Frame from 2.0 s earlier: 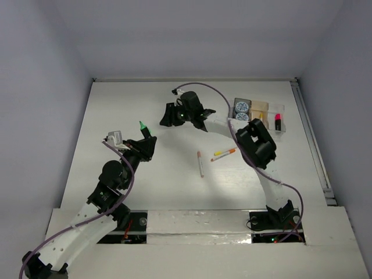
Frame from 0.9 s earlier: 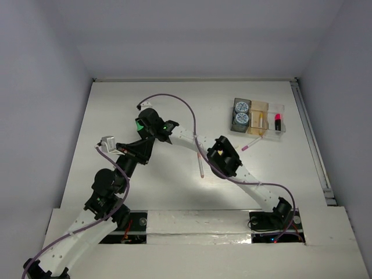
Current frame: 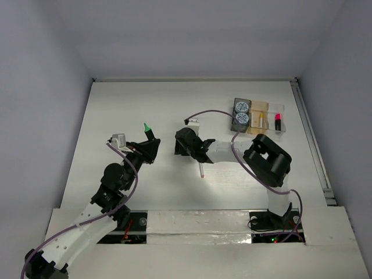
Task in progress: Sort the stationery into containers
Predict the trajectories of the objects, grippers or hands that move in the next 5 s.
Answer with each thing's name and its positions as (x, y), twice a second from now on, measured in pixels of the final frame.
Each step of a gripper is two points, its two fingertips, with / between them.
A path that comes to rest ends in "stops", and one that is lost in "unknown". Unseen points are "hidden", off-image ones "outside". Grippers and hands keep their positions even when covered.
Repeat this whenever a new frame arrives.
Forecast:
green highlighter with black body: (151, 135) (151, 135) (149, 135) (149, 135) (149, 136) (156, 137) (169, 144) (176, 143) (176, 141) stops
green highlighter cap: hidden hidden (176, 152) hidden hidden hidden hidden hidden (176, 129) (174, 129) hidden
robot's left gripper: (157, 139)/(159, 139) (157, 139)/(159, 139) (155, 139)/(157, 139) (155, 139)/(157, 139) (156, 139)/(158, 139) (162, 140)/(164, 140) (173, 149)/(175, 149) (180, 146)/(181, 146) (180, 143)/(182, 144) (178, 143)/(180, 144) (177, 142)/(179, 143)
robot's right gripper: (176, 149)/(185, 149) (179, 156)/(190, 150) (175, 150)/(182, 142) (176, 152)/(182, 145) (179, 150)/(183, 147) (183, 146)/(187, 143) (187, 111)/(192, 110) (175, 112)/(180, 111) (169, 118)/(173, 117) (169, 120)/(174, 119) (169, 123)/(174, 122)

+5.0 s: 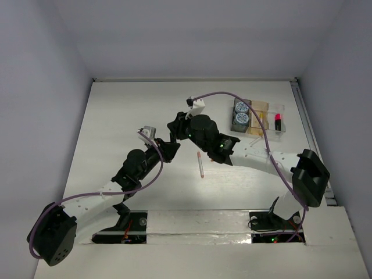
green highlighter with black body: (173, 139) (173, 141) (174, 143) (176, 145) (174, 150) (171, 148) (165, 125) (170, 134) (178, 149) (180, 153) (180, 153)
green highlighter cap: hidden hidden hidden (175, 137) (173, 141) (170, 138) (162, 116) (168, 125) (177, 140) (179, 144) (180, 145)
robot's left gripper: (177, 142)/(179, 143) (177, 143)/(179, 143) (177, 145)/(179, 145) (179, 147)/(181, 148) (178, 154)/(180, 155) (172, 157)/(174, 158) (168, 123)/(171, 124) (177, 140)/(178, 141) (186, 158)/(186, 160) (186, 160)/(186, 162) (186, 162)/(186, 163)
robot's right gripper: (169, 123)/(174, 122) (169, 124)/(174, 123) (169, 128)/(174, 127) (173, 134)/(178, 133) (172, 142)/(177, 141) (170, 151)/(174, 151) (184, 183)/(184, 183) (191, 159)/(202, 153) (179, 154)/(187, 135) (170, 145)/(174, 135) (170, 143)/(172, 137)

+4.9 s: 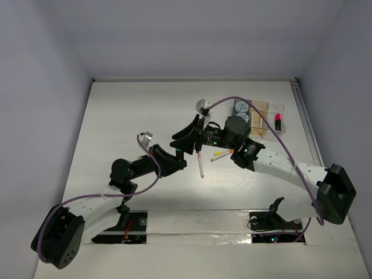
green highlighter with black body: (180, 153) (180, 153) (180, 153) (181, 151) (180, 152) (178, 157) (176, 162) (177, 164) (183, 163) (182, 159) (184, 155)
green highlighter cap: (180, 145) (180, 146) (180, 146) (181, 144) (180, 144) (179, 148) (177, 152) (176, 154) hidden (179, 148) (180, 144)
robot's left gripper: (186, 162)/(186, 163) (186, 162)/(186, 163) (186, 161)/(186, 163) (188, 159)/(188, 160) (185, 159)/(185, 161) (184, 162)/(184, 164) (181, 165)/(181, 167) (181, 164)/(181, 165) (187, 162)/(187, 163) (187, 158)/(188, 160) (189, 153)/(190, 155)
robot's right gripper: (170, 143)/(172, 137) (170, 142)/(171, 138) (169, 142)/(170, 140) (173, 141)/(173, 139) (172, 143)/(172, 140) (167, 147)/(167, 145) (167, 151)/(168, 149) (171, 153)/(172, 151) (167, 150)/(168, 149) (172, 152)/(177, 149) (178, 150)/(187, 147)

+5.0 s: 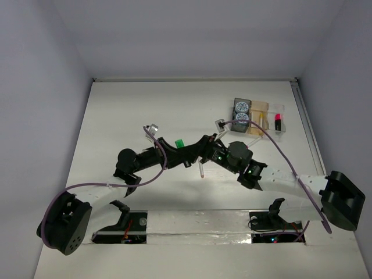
green highlighter with black body: (184, 155) (185, 153) (188, 160) (189, 161) (191, 156) (208, 138) (264, 116) (275, 113) (273, 120) hidden hidden
green highlighter cap: (180, 144) (181, 143) (185, 149) (185, 151) (189, 145) (209, 128) (269, 109) hidden (269, 119) hidden hidden
robot's left gripper: (189, 154)/(190, 155) (190, 153)/(191, 154) (193, 161)/(194, 161) (195, 163)/(195, 164) (194, 161)/(195, 165) (189, 155)/(191, 168) (179, 156)/(185, 168) (177, 158)/(184, 170) (177, 159)/(185, 169) (177, 160)/(185, 168) (171, 158)/(177, 161)
robot's right gripper: (177, 150)/(186, 148) (192, 152)/(195, 149) (185, 153)/(190, 147) (183, 151)/(184, 149) (185, 146)/(186, 145) (201, 128)/(202, 127) (270, 104)/(273, 105) (285, 95)/(288, 96) (277, 110)/(281, 111) (264, 101)/(269, 102) (194, 147)/(202, 144)

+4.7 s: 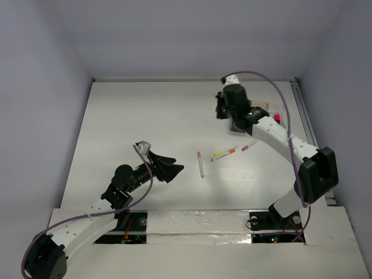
white marker with peach cap: (201, 164) (201, 164) (205, 154) (223, 130) (257, 119) stops
robot's left gripper: (176, 160)/(183, 165) (168, 156)/(174, 158) (168, 158)/(174, 159) (170, 158)/(176, 160) (173, 159)/(179, 161) (176, 161)/(182, 163) (209, 153)/(217, 157) (238, 146)/(248, 153) (244, 144)/(252, 151) (251, 146)/(252, 147) (256, 151)/(258, 152)
robot's right gripper: (220, 108)/(220, 108) (195, 155)/(204, 152) (198, 158)/(198, 158) (233, 111)/(233, 111) (262, 111)/(262, 111) (255, 109)/(264, 112) (255, 117)/(255, 117) (260, 121)/(265, 122) (256, 125)/(261, 125) (254, 127)/(259, 127) (263, 127)/(268, 127)

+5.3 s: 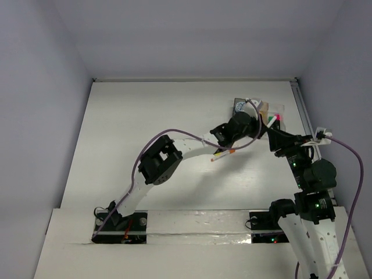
white marker with purple cap: (267, 127) (264, 116) (261, 112) (254, 119) (253, 120) (253, 120) (253, 120) (253, 120) (253, 120) (253, 120) hidden
white marker with yellow cap: (226, 151) (226, 151) (226, 151) (226, 151) (226, 151) (226, 151) (226, 151) (226, 151) (219, 146) (211, 142) (213, 120)
robot's left gripper: (266, 128)/(267, 128) (262, 117)/(263, 117) (262, 110)/(263, 110) (258, 111)/(265, 111) (245, 91)/(254, 94) (203, 119)/(212, 122) (190, 146)/(199, 149) (190, 148)/(198, 152) (189, 149)/(197, 153) (184, 146)/(193, 150) (186, 150)/(194, 154)
robot's right gripper: (268, 127)/(274, 127) (267, 128)/(272, 128) (266, 128)/(271, 128) (266, 128)/(269, 128) (264, 128)/(264, 128) (239, 140)/(246, 142) (231, 149)/(240, 152) (227, 143)/(237, 147) (215, 139)/(223, 140) (211, 136)/(211, 136) (214, 110)/(214, 110)

